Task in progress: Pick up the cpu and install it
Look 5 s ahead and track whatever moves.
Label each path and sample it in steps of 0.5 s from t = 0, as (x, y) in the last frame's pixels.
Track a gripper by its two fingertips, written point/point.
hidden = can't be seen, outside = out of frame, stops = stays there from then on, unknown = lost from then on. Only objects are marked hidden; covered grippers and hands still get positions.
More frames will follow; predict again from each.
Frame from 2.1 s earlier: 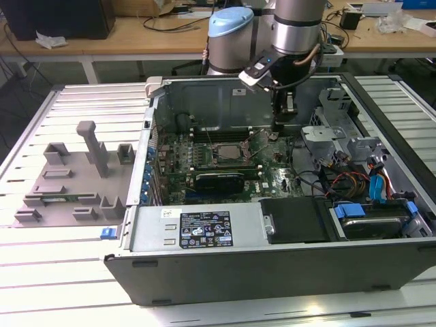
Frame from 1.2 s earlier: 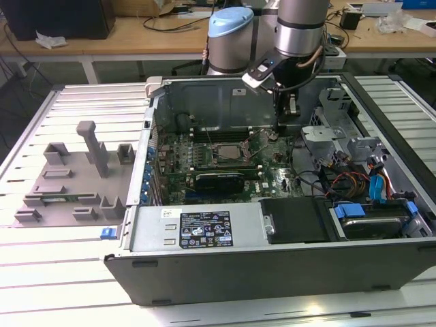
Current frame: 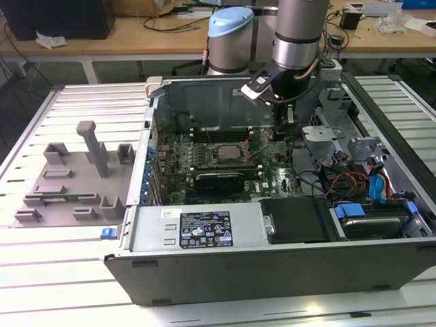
metal CPU socket load plate: (255, 142) (255, 142) (254, 142) (254, 142) (250, 140) (238, 148) (230, 152) stops
bent metal socket lever: (258, 152) (258, 152) (258, 152) (257, 151) (254, 149) (248, 148) (243, 148) (240, 149) (238, 150) (235, 152) (232, 153)
gripper: (277, 141)/(277, 141) (277, 141)/(277, 141) (276, 141)/(276, 141) (271, 141)/(271, 141) (265, 141)/(265, 141) (256, 141)/(256, 141) (245, 140)/(245, 140) (237, 142)/(237, 141) (235, 142)/(235, 142) (231, 143)/(231, 143) (228, 146)/(228, 146)

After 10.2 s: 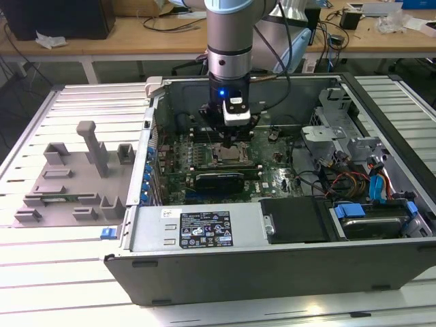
gripper: (229, 147)/(229, 147) (229, 147)/(229, 147) (229, 147)/(229, 147) (229, 147)/(229, 147) (229, 147)/(229, 147) (226, 149)/(226, 149) (220, 152)/(220, 152) stops

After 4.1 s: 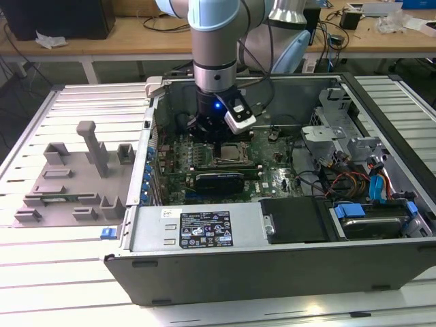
gripper: (218, 155)/(218, 155) (218, 155)/(218, 155) (218, 154)/(218, 155) (218, 155)/(218, 155) (220, 155)/(220, 155) (220, 155)/(220, 155) (220, 152)/(220, 152) (221, 147)/(220, 147) (221, 142)/(221, 142) (221, 141)/(221, 141) (228, 141)/(228, 141)

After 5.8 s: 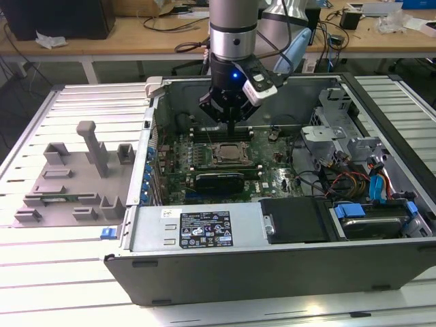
gripper: (231, 137)/(231, 137) (231, 137)/(231, 137) (231, 137)/(231, 137) (231, 137)/(230, 137) (226, 137)/(226, 137) (214, 137)/(214, 137) (206, 137)/(206, 137) (200, 137)/(199, 137) (199, 137)/(199, 137) (199, 134)/(199, 134) (198, 130)/(198, 130)

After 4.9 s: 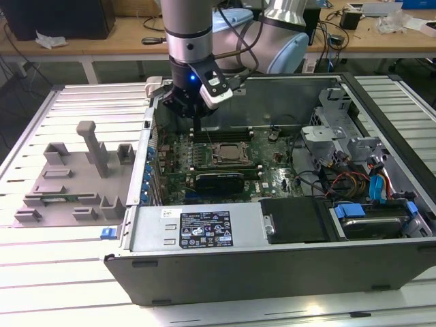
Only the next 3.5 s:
thin metal socket lever: (208, 137) (208, 137) (208, 137) (211, 135) (213, 135) (217, 135) (220, 136) (224, 137)
gripper: (198, 130)/(198, 130) (198, 126)/(197, 126) (199, 126)/(199, 126) (204, 126)/(204, 126) (212, 127)/(211, 127) (216, 127)/(216, 127) stops

